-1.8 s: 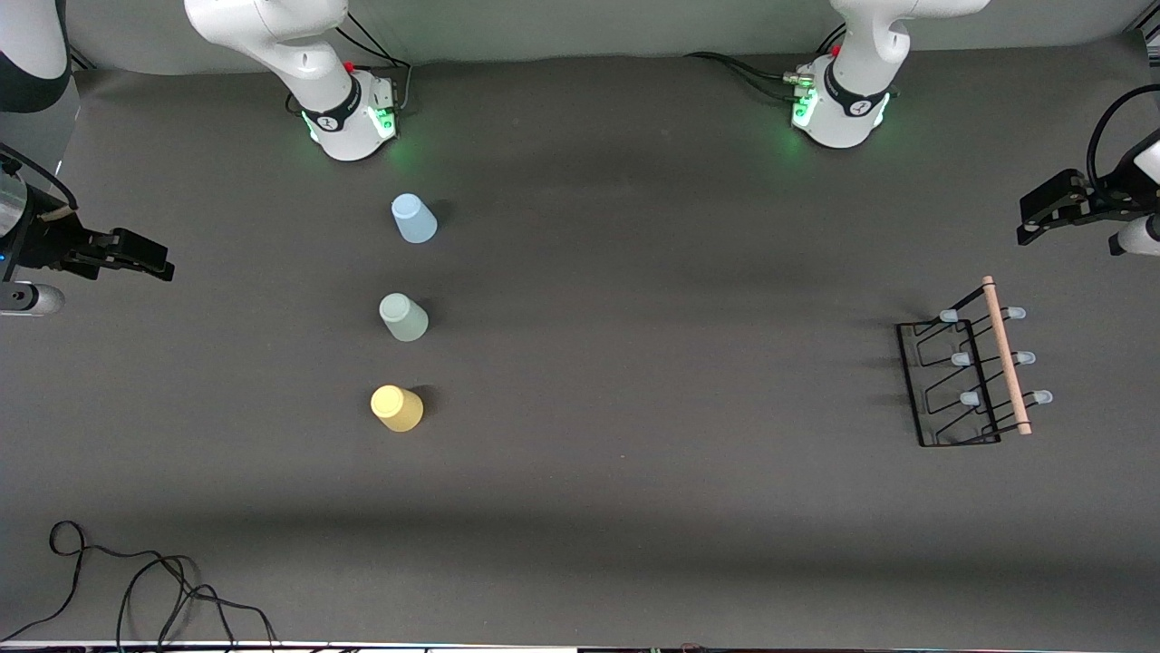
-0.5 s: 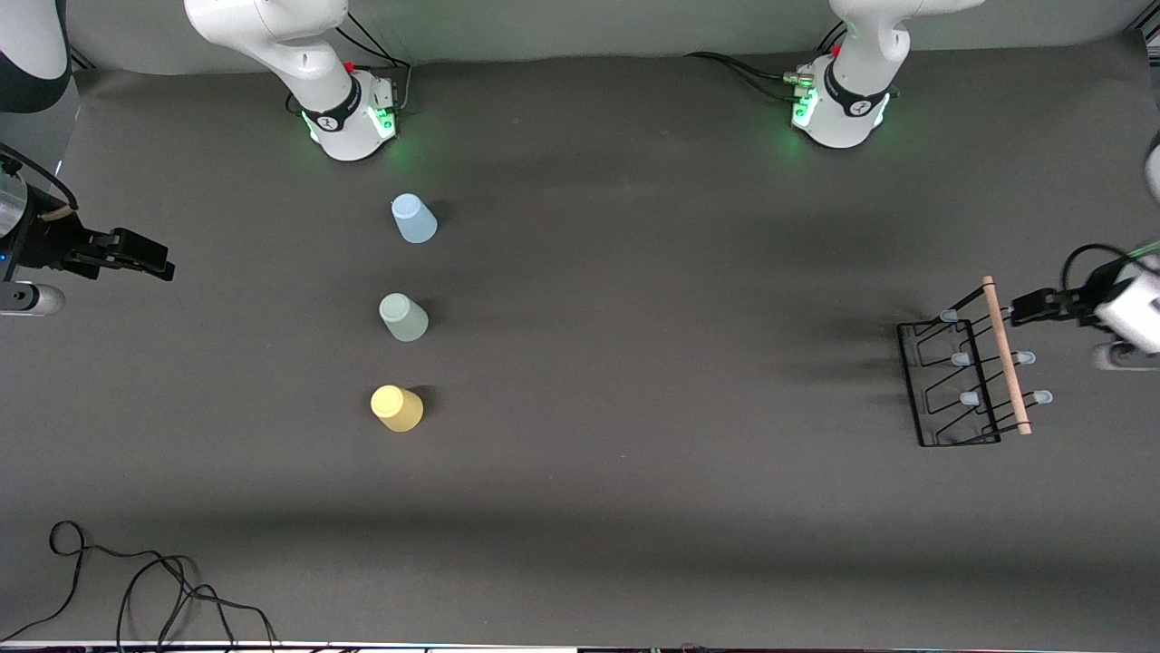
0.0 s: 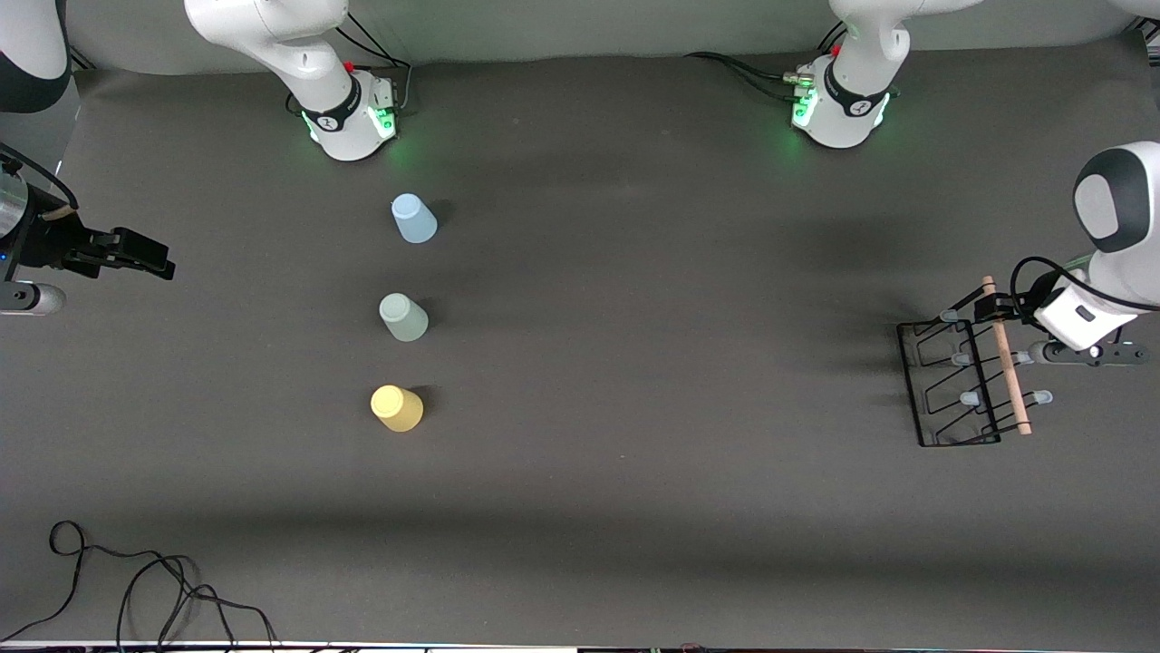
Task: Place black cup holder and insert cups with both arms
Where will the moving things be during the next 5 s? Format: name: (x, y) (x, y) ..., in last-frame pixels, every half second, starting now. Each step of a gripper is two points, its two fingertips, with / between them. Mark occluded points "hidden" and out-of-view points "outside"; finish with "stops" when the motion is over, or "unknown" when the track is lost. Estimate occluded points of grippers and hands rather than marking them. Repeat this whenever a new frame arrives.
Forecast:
black wire cup holder with wooden handle: (968, 370) (971, 372) (915, 365) (859, 357) (750, 333) (640, 308) (574, 297) stops
robot's left gripper: (979, 318)/(1023, 318) (990, 330)/(1000, 330) (992, 320)/(1003, 321) (871, 302)/(882, 303) (719, 265)/(729, 264) (595, 244)/(604, 244) (563, 240)/(572, 239) (553, 249)/(575, 248) (598, 252)/(655, 245) (722, 301)/(785, 295) (889, 282)/(962, 283)
robot's right gripper: (101, 271)/(170, 273) (101, 268)/(169, 270) (100, 267)/(168, 269) (100, 267)/(168, 269) (101, 267)/(169, 269) (101, 266)/(169, 268) (123, 264)/(191, 269) (214, 258)/(277, 270) (310, 280)/(364, 293) (345, 291)/(392, 303) (367, 304)/(410, 314)

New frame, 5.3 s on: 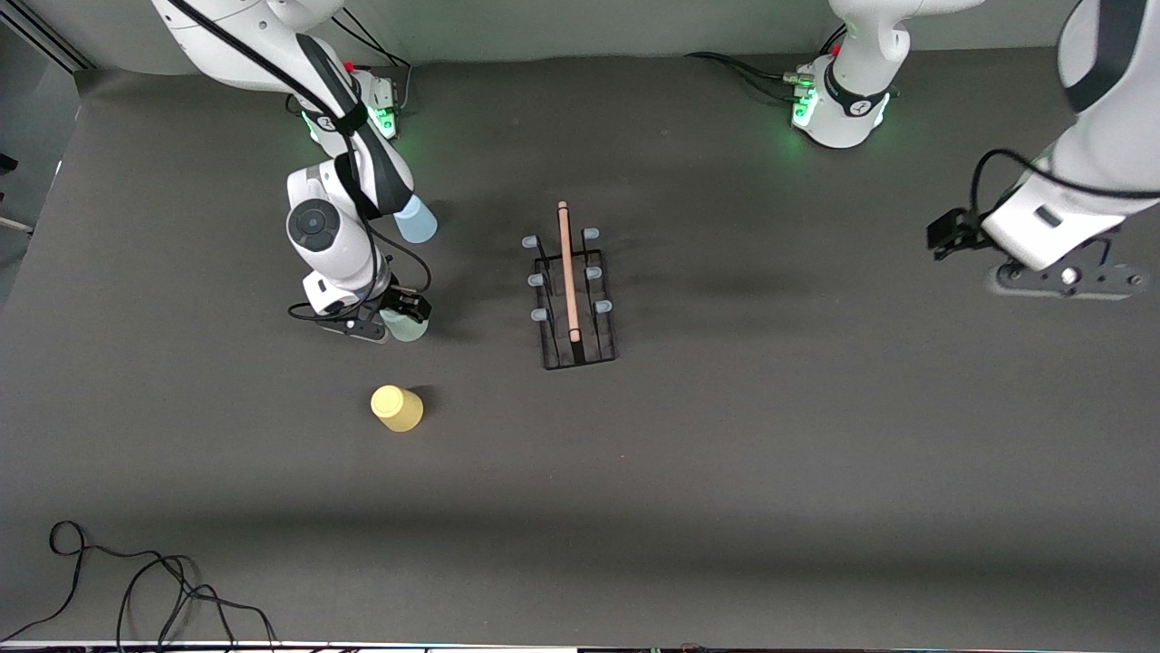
pale green cup: (402, 317) (393, 308) (436, 260) (475, 257) (513, 255) (531, 251) stops
yellow cup: (397, 408) (397, 408) (397, 408) (397, 408) (397, 408) (397, 408) (397, 408) (397, 408) (397, 408) (410, 394) (429, 373)
robot's left gripper: (939, 254)/(1016, 256) (979, 222)/(1055, 227) (1003, 244)/(1078, 246) (1024, 239)/(1103, 242) (1007, 241)/(1088, 248) (1024, 242)/(1103, 246) (1023, 242)/(1103, 245) (1032, 244)/(1114, 247) (1038, 258)/(1122, 261) (1023, 256)/(1103, 259) (1013, 252)/(1090, 253)
robot's right gripper: (378, 308)/(419, 318) (377, 299)/(409, 308) (420, 246)/(453, 260) (500, 215)/(531, 230) (514, 227)/(544, 242) (503, 229)/(545, 250) (408, 291)/(457, 306) (364, 365)/(407, 378) (363, 396)/(407, 409) (381, 400)/(412, 410) (399, 369)/(430, 381)

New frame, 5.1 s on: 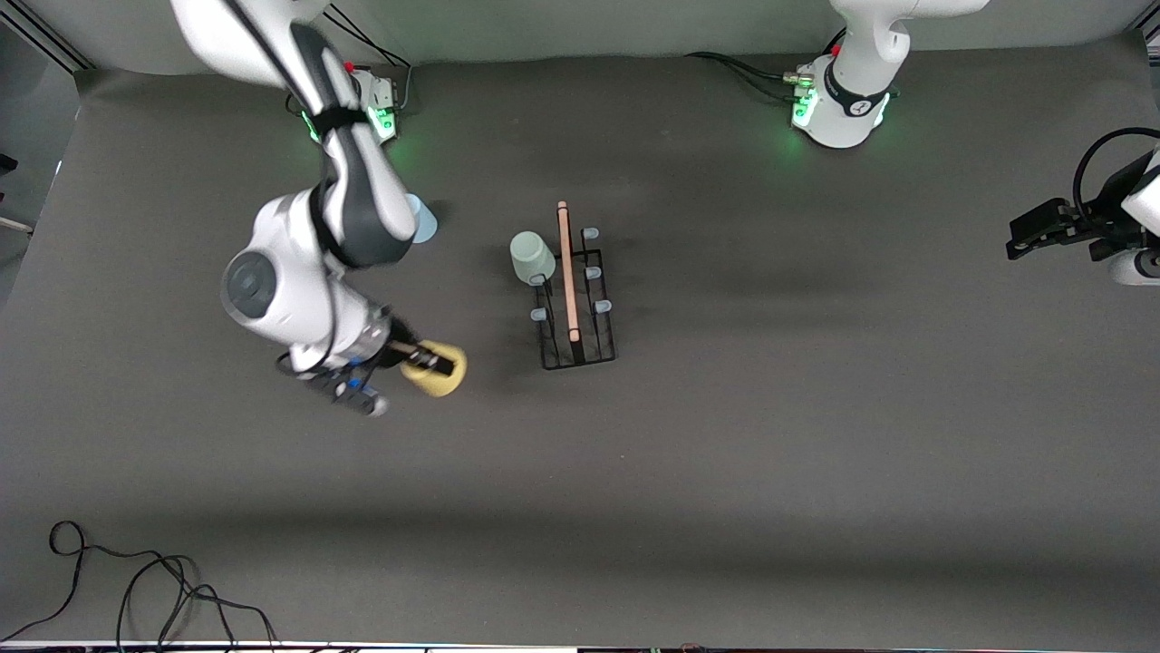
yellow cup: (433, 368) (482, 344) (530, 320) (538, 320) stops
robot's right gripper: (418, 355)/(450, 368) (507, 300)/(539, 316) (516, 304)/(548, 321) (479, 299)/(526, 321) (309, 258)/(367, 277) (166, 237)/(234, 250) (166, 239)/(234, 251) (164, 240)/(232, 252) (158, 255)/(222, 267) (136, 250)/(201, 258) (131, 247)/(196, 254)

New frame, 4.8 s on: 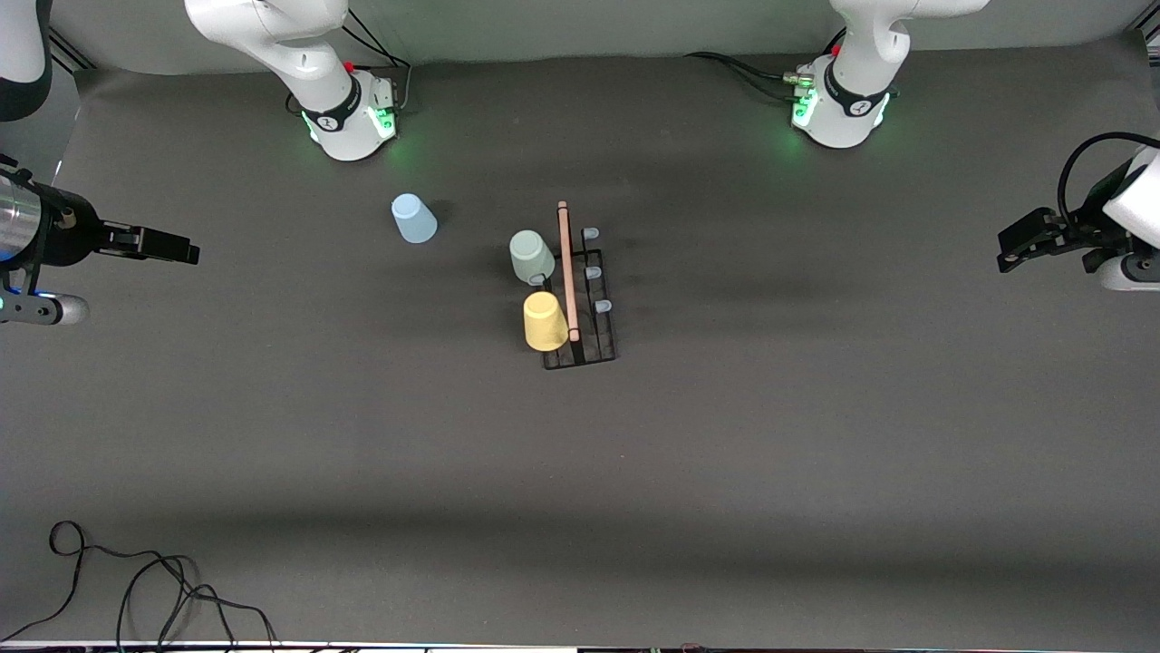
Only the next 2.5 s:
robot's right gripper: (130, 248)/(195, 256) (129, 244)/(194, 252) (125, 247)/(188, 253) (111, 279)/(178, 278) stops

